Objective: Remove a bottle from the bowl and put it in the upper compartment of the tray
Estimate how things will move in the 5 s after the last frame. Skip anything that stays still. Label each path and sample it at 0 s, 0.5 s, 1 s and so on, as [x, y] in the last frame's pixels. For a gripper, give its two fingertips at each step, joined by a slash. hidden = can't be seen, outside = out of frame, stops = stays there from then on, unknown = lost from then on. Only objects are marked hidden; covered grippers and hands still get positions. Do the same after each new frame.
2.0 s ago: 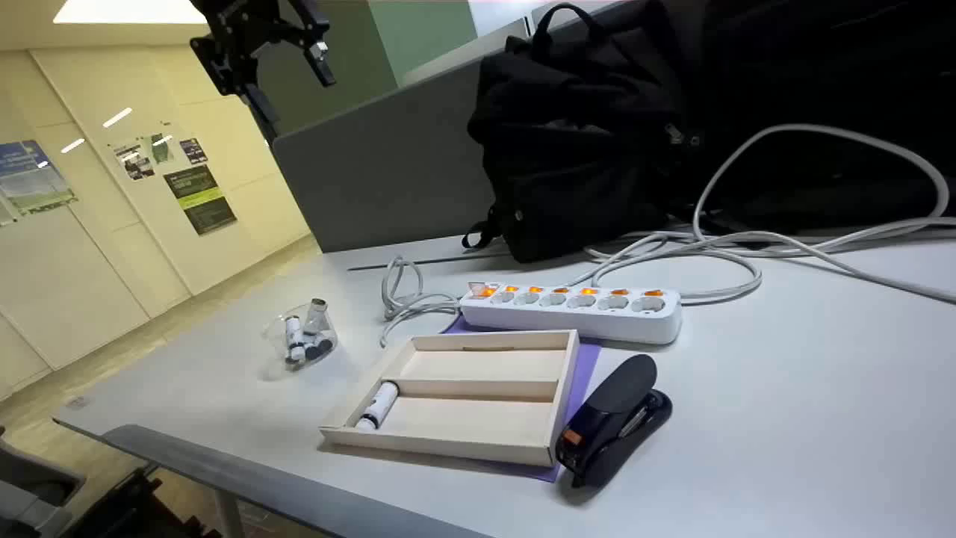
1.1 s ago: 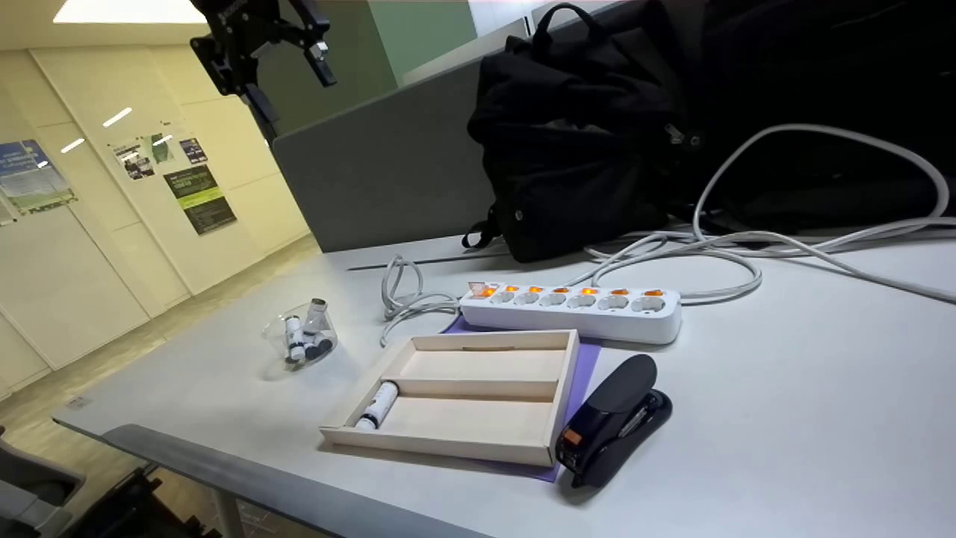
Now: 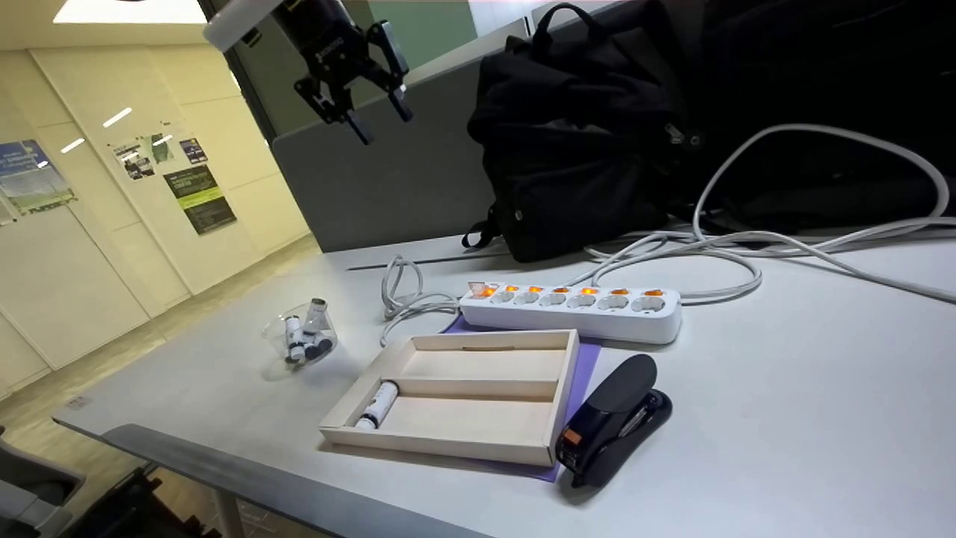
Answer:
gripper: [409, 119]/[373, 140] [460, 151]/[450, 156] [463, 160]/[462, 160] [413, 194]/[390, 197] [345, 235]/[297, 231] [348, 237]/[297, 233] [348, 260]/[298, 252] [341, 280]/[298, 264] [336, 284]/[299, 265] [334, 290]/[300, 269] [331, 299]/[299, 275]

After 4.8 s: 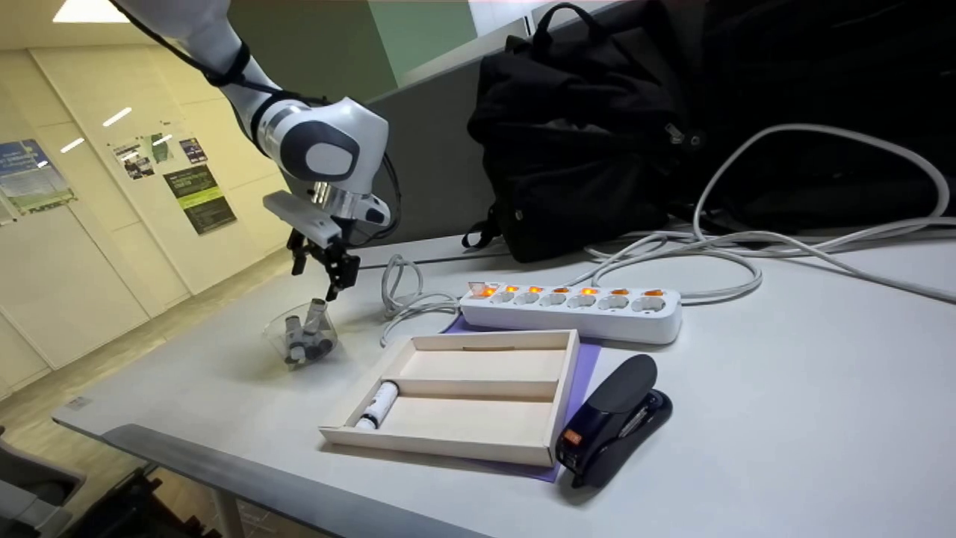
gripper: [330, 300]/[299, 276] [331, 298]/[300, 274] [325, 299]/[301, 270] [325, 300]/[301, 270] [318, 298]/[294, 267] [322, 303]/[302, 270] [311, 308]/[295, 273] [312, 308]/[299, 274] [309, 307]/[300, 285] [308, 305]/[303, 292] [313, 316]/[294, 291]

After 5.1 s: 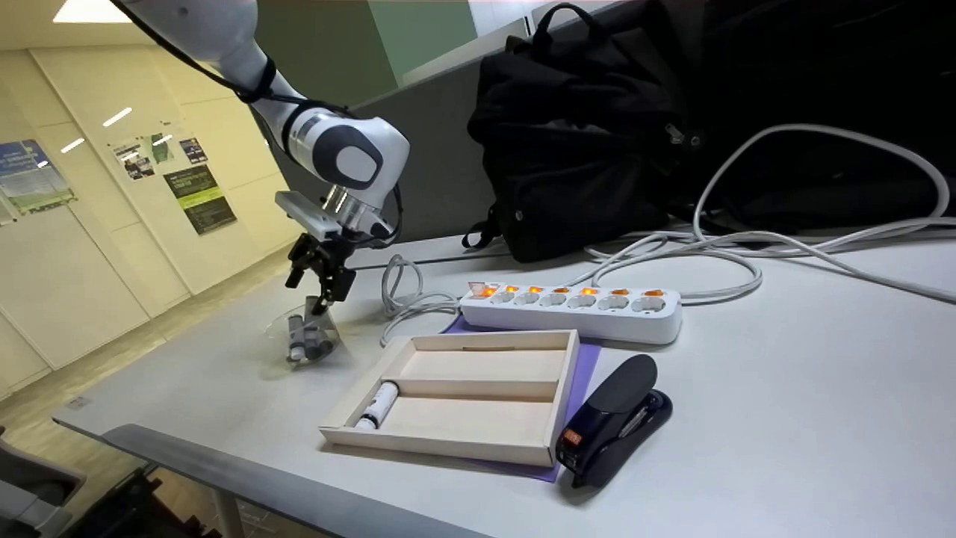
small white bottle with dark cap: [311, 315] [311, 315] [309, 314] [306, 315] [296, 311] [285, 306] [279, 294] [331, 254] [383, 256] [389, 286] [399, 305]
gripper: [316, 315]/[292, 289] [312, 315]/[293, 300] [316, 314]/[296, 302] [317, 314]/[292, 302] [306, 313]/[293, 308] [294, 308]/[283, 303] [293, 282]/[282, 276] [346, 236]/[334, 228] [398, 247]/[387, 241] [403, 277]/[391, 272] [412, 290]/[400, 286]

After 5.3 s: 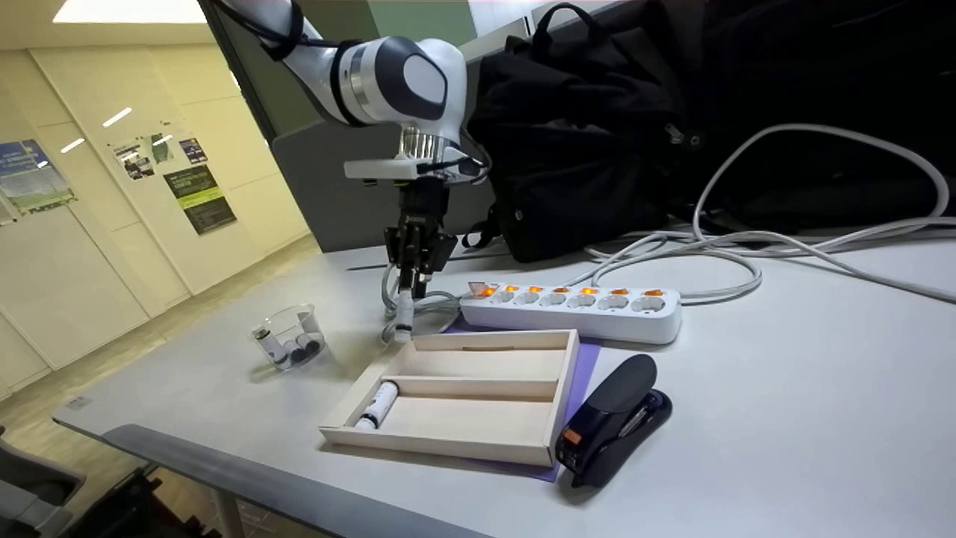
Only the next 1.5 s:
small white bottle with dark cap: [405, 314] [409, 329] [411, 342] [411, 349]
gripper: [419, 299]/[407, 296] [423, 315]/[411, 312] [426, 327]/[413, 324] [425, 335]/[412, 332]

